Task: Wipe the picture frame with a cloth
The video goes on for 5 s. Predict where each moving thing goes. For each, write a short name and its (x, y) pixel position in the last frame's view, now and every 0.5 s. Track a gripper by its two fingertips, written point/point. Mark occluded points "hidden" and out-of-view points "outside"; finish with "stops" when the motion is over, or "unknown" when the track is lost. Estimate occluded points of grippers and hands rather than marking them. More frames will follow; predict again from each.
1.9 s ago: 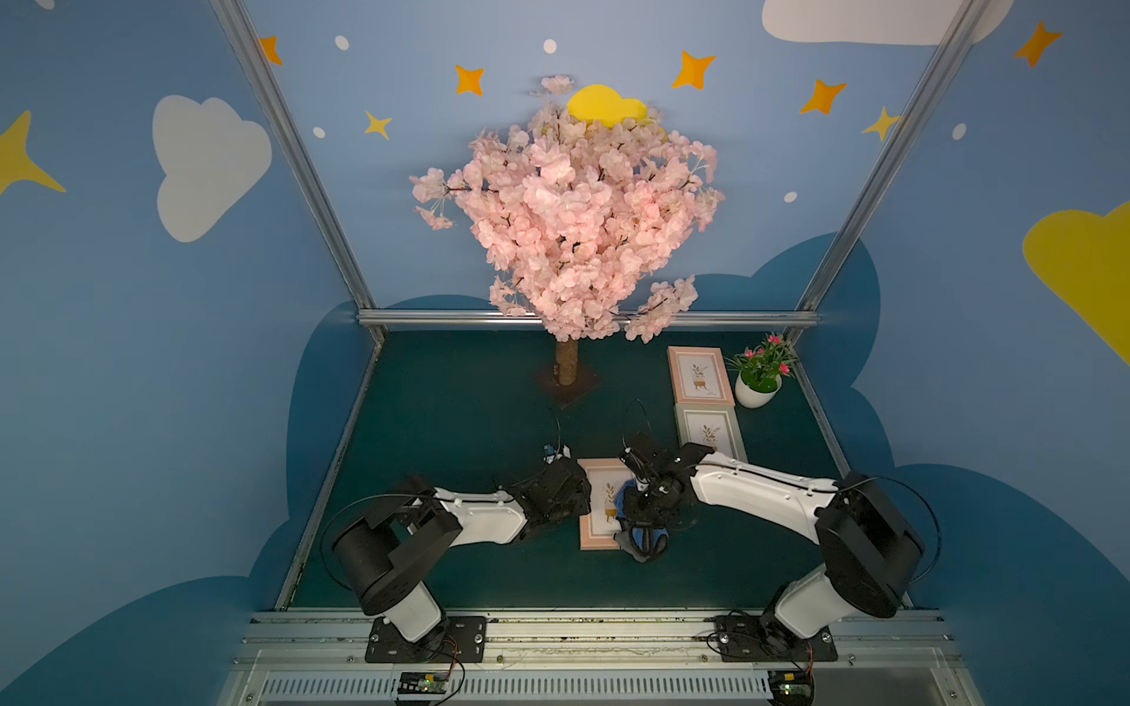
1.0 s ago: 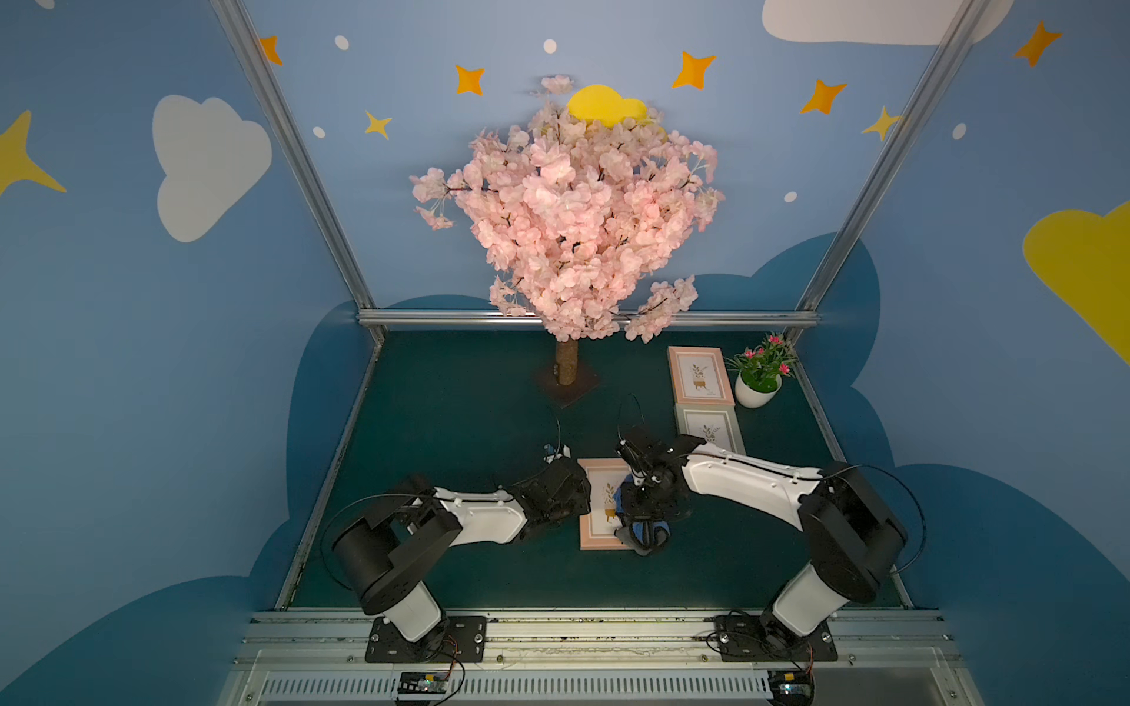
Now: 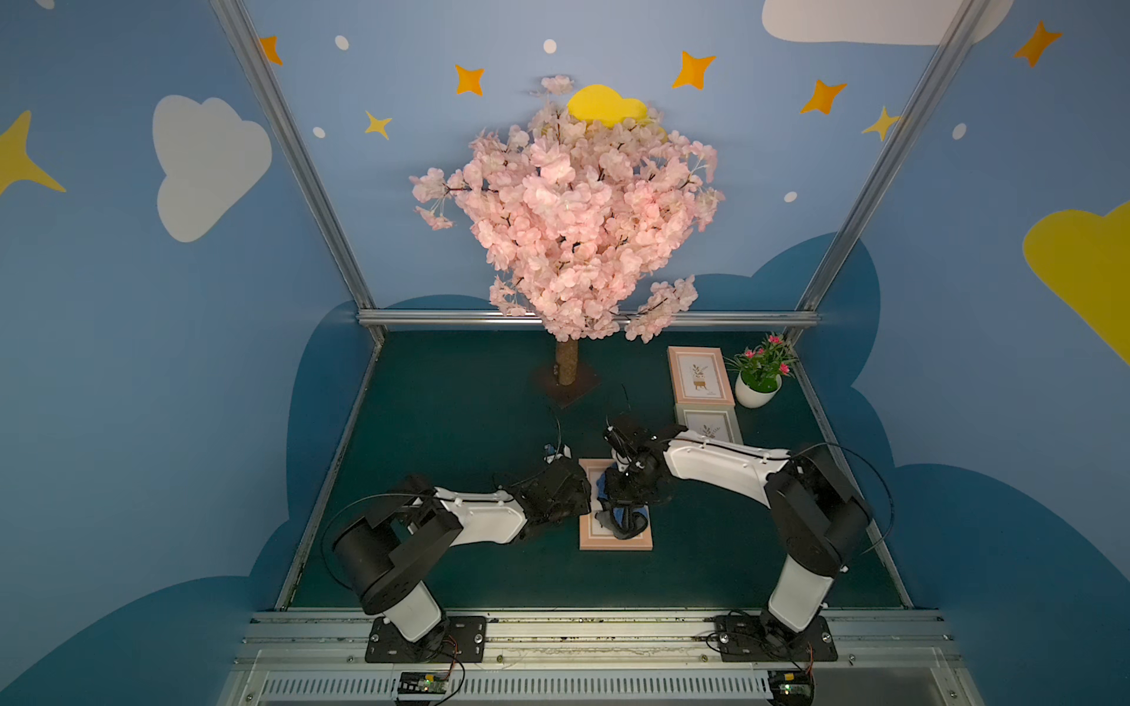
blue and grey cloth: (623, 501) (618, 494) (616, 495) (619, 504) (615, 486) (622, 481) (625, 477) (615, 480) (625, 493) (634, 515) (618, 491)
right gripper: (613, 505)/(613, 494) (607, 497)/(607, 486) (605, 497)/(605, 487) (609, 508)/(609, 498) (603, 488)/(603, 477) (612, 484)/(612, 474) (616, 480)/(616, 469) (603, 481)/(603, 471) (613, 494)/(613, 483) (621, 519)/(621, 508) (606, 492)/(606, 482)

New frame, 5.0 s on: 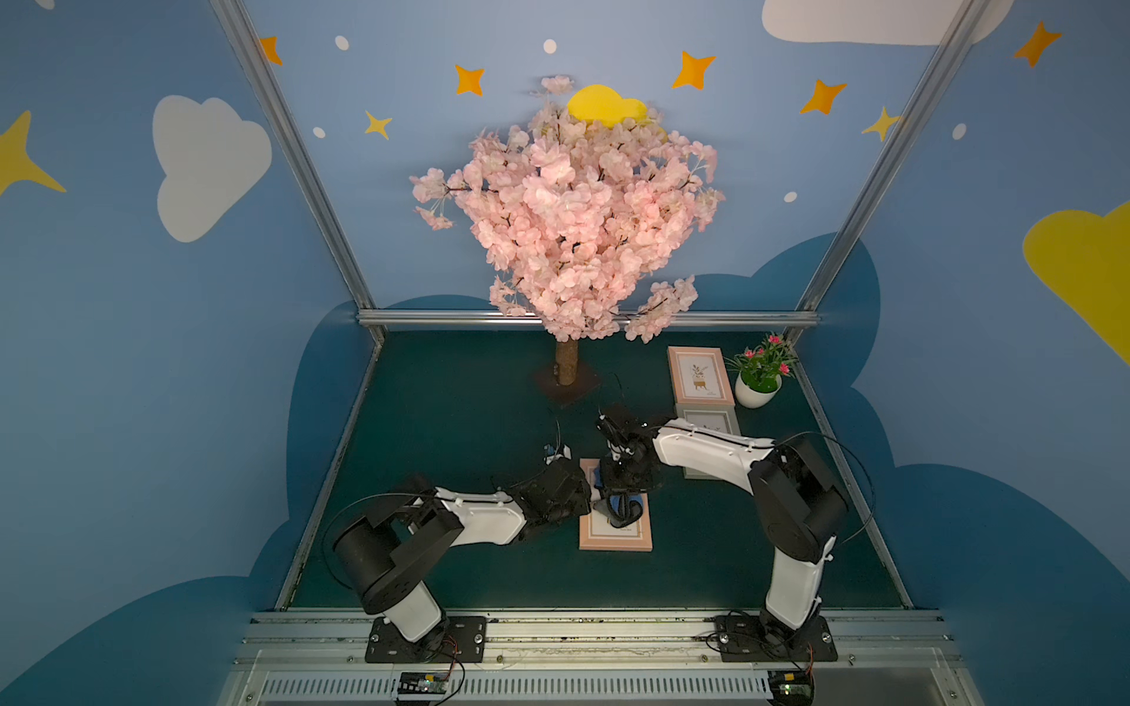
blue and grey cloth: (618, 491) (613, 489) (622, 507) (614, 491) (628, 499) (641, 507) (644, 517) (639, 529) stops
right gripper: (606, 492)/(606, 482) (602, 491)/(602, 480) (611, 512)/(611, 502) (606, 492)/(606, 482) (618, 502)/(618, 491) (631, 512)/(631, 501) (632, 523)/(632, 512) (625, 535)/(625, 524) stops

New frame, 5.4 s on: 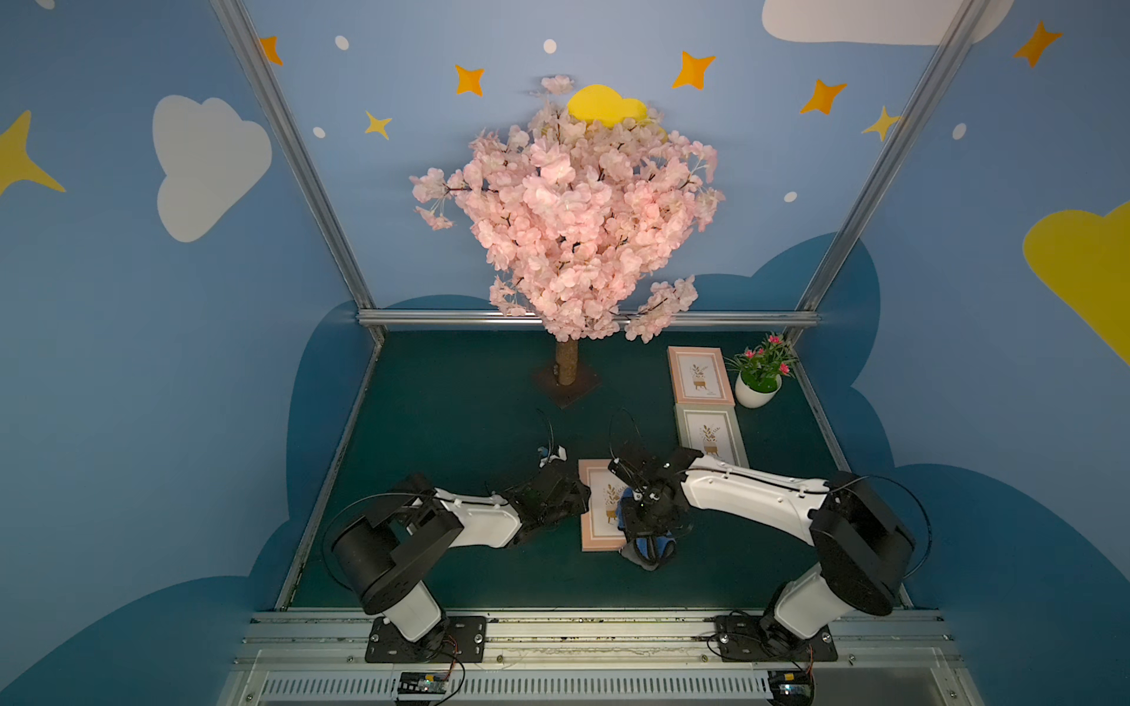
blue and grey cloth: (646, 528) (639, 519) (626, 496) (619, 484) (615, 487) (603, 491) (589, 489) (571, 483) (574, 488) (579, 487) (585, 480)
right gripper: (630, 533)/(630, 522) (624, 525)/(624, 515) (615, 503)/(615, 493) (617, 494)/(617, 483) (618, 502)/(618, 491) (606, 511)/(606, 501) (603, 522)/(596, 501) (613, 528)/(603, 507) (631, 528)/(626, 515) stops

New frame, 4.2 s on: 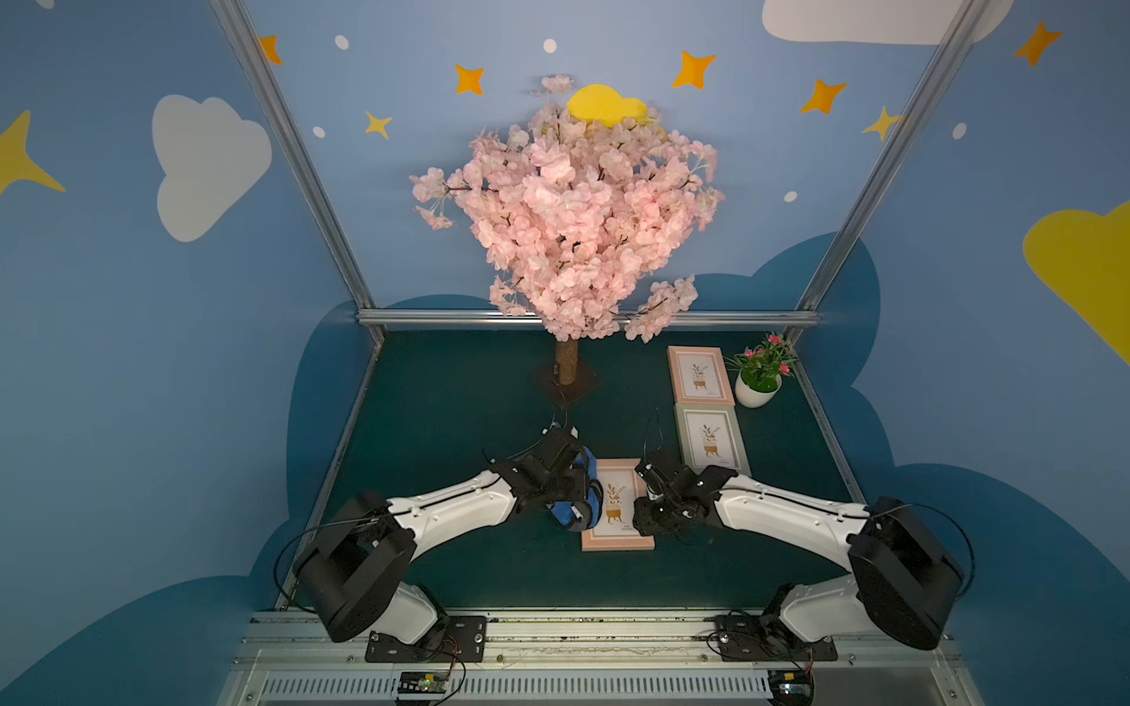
blue and grey cloth: (576, 491) (582, 484) (588, 477) (583, 471) (578, 471) (578, 493) (576, 511) (577, 515) (574, 484) (583, 514) (569, 522)
left gripper: (581, 505)/(581, 494) (588, 496)/(588, 486) (594, 487)/(594, 478) (591, 479)/(591, 470) (588, 478)/(588, 469) (586, 499)/(586, 490) (583, 516)/(583, 505) (583, 519)/(583, 508) (579, 489)/(579, 478) (588, 519)/(588, 508) (576, 524)/(576, 514)

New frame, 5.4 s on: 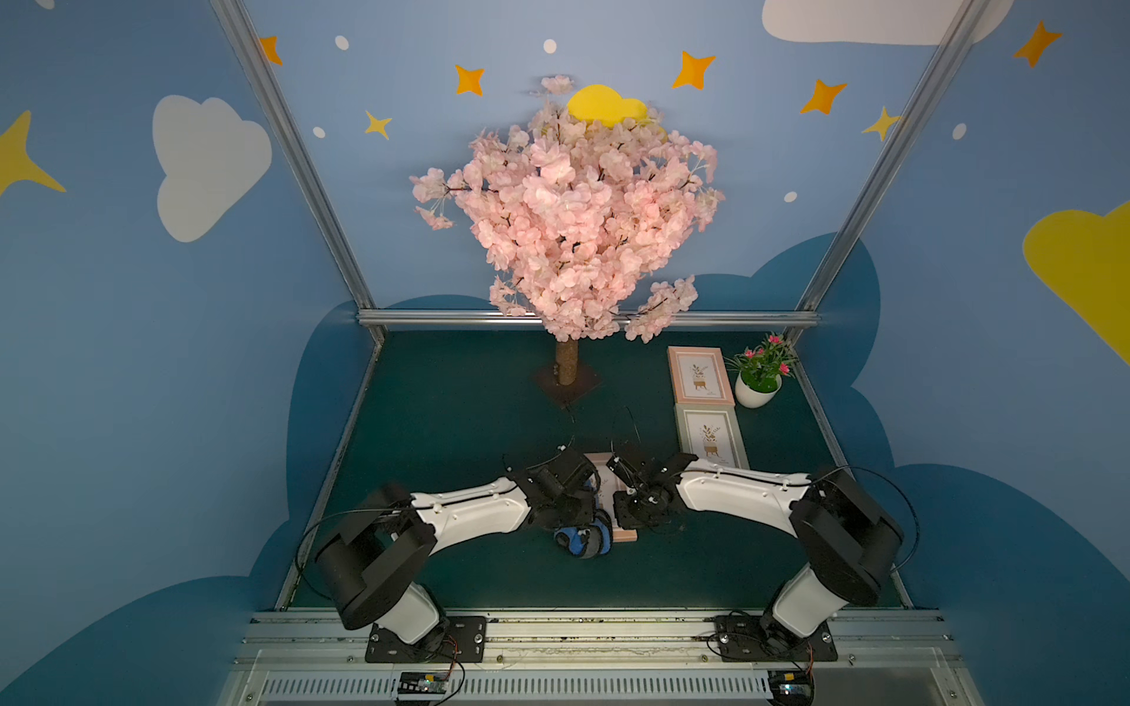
blue and grey cloth: (583, 521) (579, 506) (581, 492) (582, 481) (569, 476) (563, 476) (560, 479) (571, 497) (577, 512) (567, 519) (567, 520)
left gripper: (590, 524)/(590, 514) (585, 510)/(585, 499) (587, 495)/(587, 485) (590, 484)/(590, 475) (574, 479)/(574, 470) (569, 479)/(569, 470) (567, 483)/(567, 472) (576, 501)/(576, 490) (584, 517)/(584, 507) (574, 522)/(574, 512) (574, 523)/(574, 512)

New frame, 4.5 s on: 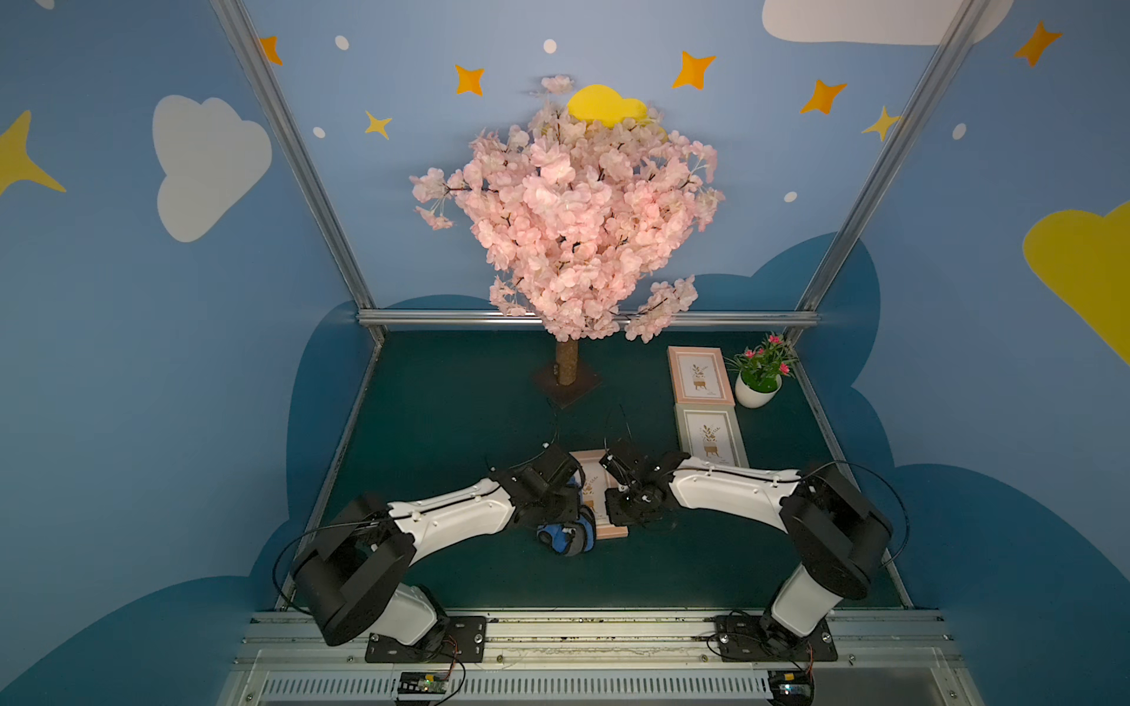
pink picture frame: (590, 494) (590, 494) (590, 494) (590, 494) (577, 490) (538, 473) (523, 468) stops
blue and grey cloth: (567, 519) (567, 520) (568, 521) (569, 522) (533, 502) (504, 485) (510, 485) (540, 481) (581, 478) (607, 478) (612, 474)
left gripper: (574, 522)/(574, 512) (574, 523)/(574, 512) (574, 524)/(574, 513) (574, 524)/(574, 514) (532, 507)/(533, 496) (502, 494)/(504, 484) (505, 494)/(507, 484) (533, 492)/(535, 482) (573, 489)/(575, 480) (598, 490)/(600, 479) (589, 491)/(593, 471)
right gripper: (611, 519)/(609, 510) (611, 519)/(609, 510) (611, 519)/(609, 510) (611, 519)/(609, 510) (601, 512)/(599, 503) (562, 489)/(559, 480) (549, 481)/(547, 471) (589, 492)/(582, 477) (618, 510)/(605, 491) (615, 508)/(608, 491) (615, 496)/(614, 485)

